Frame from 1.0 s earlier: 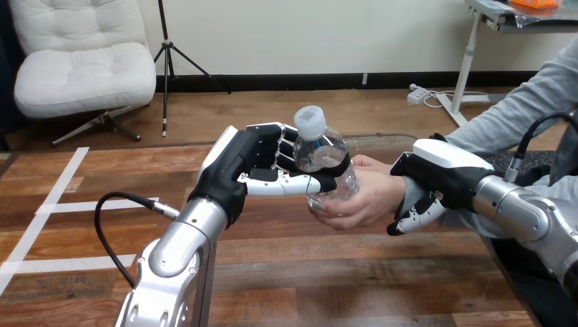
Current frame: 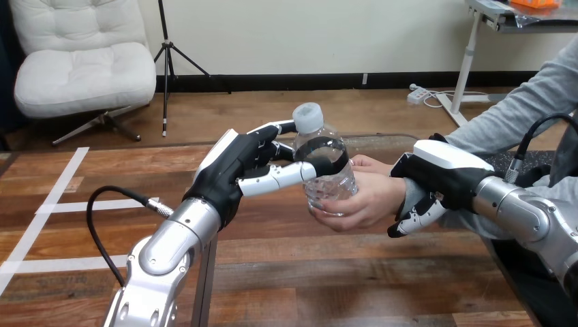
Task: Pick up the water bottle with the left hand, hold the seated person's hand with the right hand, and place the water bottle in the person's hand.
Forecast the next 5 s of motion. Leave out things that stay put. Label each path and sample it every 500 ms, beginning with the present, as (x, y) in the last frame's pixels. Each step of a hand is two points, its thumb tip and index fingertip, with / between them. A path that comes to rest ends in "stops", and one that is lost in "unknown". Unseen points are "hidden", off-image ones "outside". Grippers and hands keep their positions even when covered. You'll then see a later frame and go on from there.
clear water bottle with black band: (323, 161) (324, 157) (325, 154) (326, 151) (325, 155) (324, 158) (324, 162) (322, 169) (324, 180) (328, 189) (329, 193)
left robot hand: (337, 167)/(301, 124) (325, 149)/(296, 115) (312, 131)/(292, 107) (302, 116)/(288, 100) (302, 115)/(288, 98) (302, 113)/(287, 96) (301, 114)/(287, 96) (301, 115)/(286, 97) (299, 114)/(286, 97) (283, 112)/(277, 95) (249, 112)/(253, 91)
right robot hand: (390, 233)/(392, 173) (390, 233)/(392, 173) (389, 232)/(391, 173) (388, 232)/(389, 173) (380, 231)/(381, 174) (372, 230)/(373, 175) (365, 224)/(366, 174) (362, 218)/(365, 169) (357, 210)/(362, 161) (357, 195)/(359, 146) (378, 180)/(370, 127)
person's left hand: (348, 176)/(312, 204) (349, 174)/(314, 200) (351, 172)/(316, 196) (352, 170)/(318, 193) (351, 173)/(316, 195) (349, 176)/(315, 197) (348, 180)/(312, 200) (346, 185)/(310, 205) (347, 203)/(312, 214) (351, 207)/(315, 222) (352, 203)/(315, 225)

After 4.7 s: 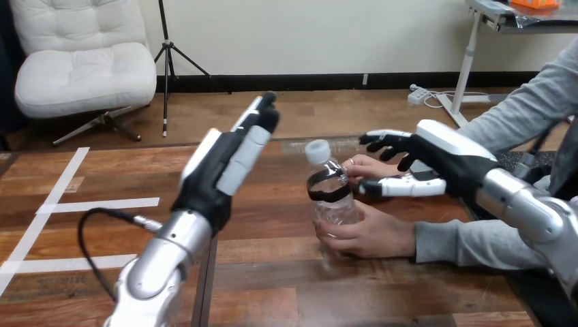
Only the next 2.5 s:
left robot hand: (274, 111)/(271, 94) (233, 112)/(240, 89) (192, 113)/(210, 83) (157, 120)/(190, 82) (135, 143)/(179, 98) (144, 165)/(189, 115)
right robot hand: (358, 188)/(359, 139) (391, 174)/(376, 118) (424, 161)/(393, 98) (442, 161)/(389, 97) (447, 169)/(377, 110) (456, 169)/(378, 104)

